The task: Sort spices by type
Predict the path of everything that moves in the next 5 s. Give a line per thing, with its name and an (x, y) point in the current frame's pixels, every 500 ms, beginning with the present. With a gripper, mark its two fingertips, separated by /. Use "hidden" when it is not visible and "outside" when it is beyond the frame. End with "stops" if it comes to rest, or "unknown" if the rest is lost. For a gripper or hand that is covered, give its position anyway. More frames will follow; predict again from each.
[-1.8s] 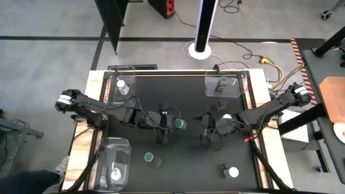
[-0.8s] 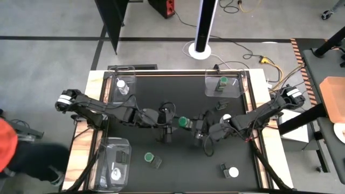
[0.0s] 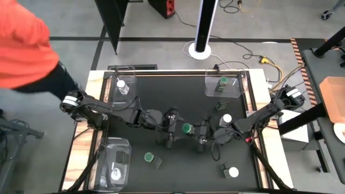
green-capped spice jar: (188, 129) (188, 130) (187, 131) (186, 124) (193, 111) (206, 88) (210, 78) (211, 75) (211, 76) (210, 78) (210, 79)
left gripper: (187, 134)/(189, 127) (187, 135)/(189, 127) (187, 135)/(188, 129) (187, 128)/(188, 121) (194, 115)/(195, 108) (209, 91)/(210, 83) (212, 81)/(214, 72) (213, 77)/(215, 69) (213, 79)/(214, 71) (213, 80)/(214, 73) (212, 82)/(214, 75)
right gripper: (187, 135)/(189, 125) (187, 135)/(189, 126) (186, 139)/(190, 122) (191, 135)/(195, 120) (199, 137)/(204, 121) (212, 154)/(211, 135) (226, 155)/(225, 135) (229, 150)/(226, 130) stops

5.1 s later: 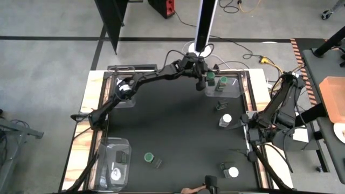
green-capped spice jar: (210, 79) (210, 81) (210, 81) (210, 82) (209, 82) (208, 84) (209, 86) (212, 88) stops
left gripper: (212, 82)/(214, 75) (211, 84)/(213, 77) (211, 84)/(213, 77) (211, 84)/(213, 77) (211, 85)/(213, 78) (210, 86)/(212, 79) (210, 88)/(211, 79) (211, 86)/(213, 75) (212, 82)/(215, 72) (201, 87)/(203, 77) (167, 94)/(169, 82)
right gripper: (229, 149)/(226, 129) (227, 150)/(225, 129) (227, 150)/(225, 129) (227, 150)/(225, 129) (227, 150)/(225, 130) (227, 150)/(225, 130) (226, 150)/(224, 130) (225, 145)/(225, 126) (224, 138)/(225, 121) (217, 121)/(223, 107) (212, 100)/(218, 92)

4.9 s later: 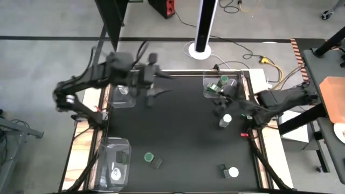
left gripper: (172, 90)/(174, 78) (147, 110)/(148, 100) (141, 107)/(141, 96) (135, 103)/(133, 93) (131, 100)/(129, 91) (131, 100)/(129, 91) (131, 100)/(129, 91) (130, 101)/(128, 91) (129, 103)/(126, 93) stops
right gripper: (212, 101)/(218, 93) (212, 95)/(219, 89) (213, 94)/(220, 88) (214, 92)/(221, 86) stops

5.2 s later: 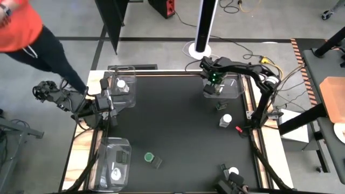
green-capped spice jar: (215, 88) (215, 87) (215, 86) (216, 85) (216, 85) (216, 84) (216, 84) (214, 83) (212, 82) stops
left gripper: (127, 105)/(125, 94) (127, 105)/(125, 94) (127, 105)/(125, 94) (127, 105)/(125, 94) (127, 105)/(125, 94) (128, 105)/(126, 95) (134, 103)/(131, 94) (150, 99)/(147, 94) (168, 94)/(168, 91) (185, 89)/(185, 86) (198, 87)/(198, 83)

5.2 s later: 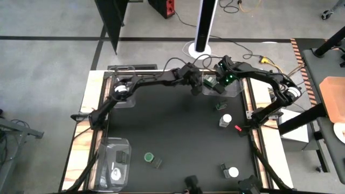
left gripper: (203, 86)/(203, 82) (203, 87)/(204, 83) (203, 87)/(203, 84) (202, 87)/(203, 84) (202, 87)/(203, 84) (202, 87)/(202, 84) (202, 87)/(202, 84) (202, 87)/(203, 84) (203, 88)/(204, 84) (198, 86)/(198, 82) (187, 82)/(186, 78)
right gripper: (212, 86)/(216, 80) (212, 86)/(216, 80) (212, 85)/(216, 79) (211, 84)/(215, 78) (211, 83)/(214, 77) (210, 82)/(214, 76) (209, 81)/(213, 75) (208, 80)/(212, 73) stops

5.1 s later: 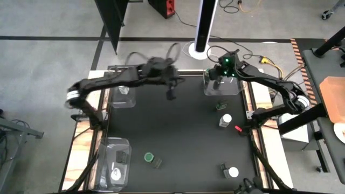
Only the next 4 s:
left gripper: (184, 81)/(184, 78) (175, 81)/(175, 79) (166, 82)/(166, 80) (161, 82)/(160, 80) stops

